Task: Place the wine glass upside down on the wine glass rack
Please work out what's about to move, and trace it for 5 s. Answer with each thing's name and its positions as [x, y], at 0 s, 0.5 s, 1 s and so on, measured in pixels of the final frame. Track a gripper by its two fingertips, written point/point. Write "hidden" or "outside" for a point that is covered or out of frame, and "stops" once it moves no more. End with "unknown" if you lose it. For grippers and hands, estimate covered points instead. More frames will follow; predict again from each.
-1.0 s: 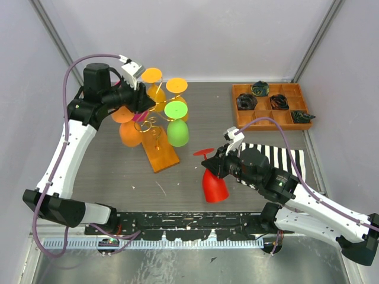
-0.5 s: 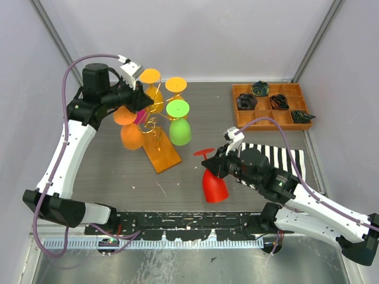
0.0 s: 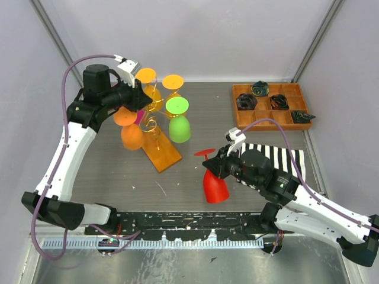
red wine glass: [214, 180] [204, 167] [192, 153] [182, 146] [173, 140] [168, 139] [164, 142] [161, 147] [166, 145] [166, 141] [166, 137]
orange wine glass: [130, 129] [133, 135] [134, 140] stops
pink wine glass: [129, 107] [123, 112] [117, 117] stops
yellow wine glass: [150, 90] [143, 94] [136, 97] stops
yellow wine glass: [174, 96] [168, 96] [163, 97] [163, 97] [162, 97] [163, 97] [164, 99] [162, 97] stops
robot's right gripper: [204, 162]/[206, 162] [203, 153]/[205, 152] [182, 139]/[184, 137] [171, 130]/[173, 129] [164, 128]/[165, 126] [158, 128]/[159, 126] [152, 132]/[153, 130] [149, 138]/[150, 136] [157, 135]/[158, 133] [161, 129]/[162, 128] [158, 131]/[162, 127]

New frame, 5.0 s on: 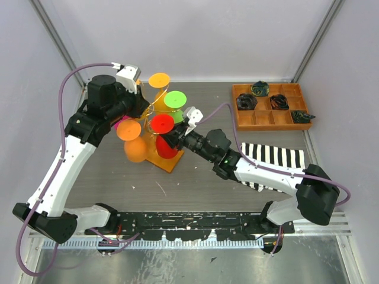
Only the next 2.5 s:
robot's left gripper: [145, 102]/[147, 103] [144, 102]/[147, 103] [138, 95]/[150, 98] [100, 105]/[124, 110] [89, 151]/[112, 154] [86, 166]/[107, 165]
robot's right gripper: [158, 131]/[162, 127] [166, 134]/[173, 126] [174, 140]/[182, 133] [197, 140]/[210, 134] [215, 150]/[237, 147] [222, 165]/[241, 163]

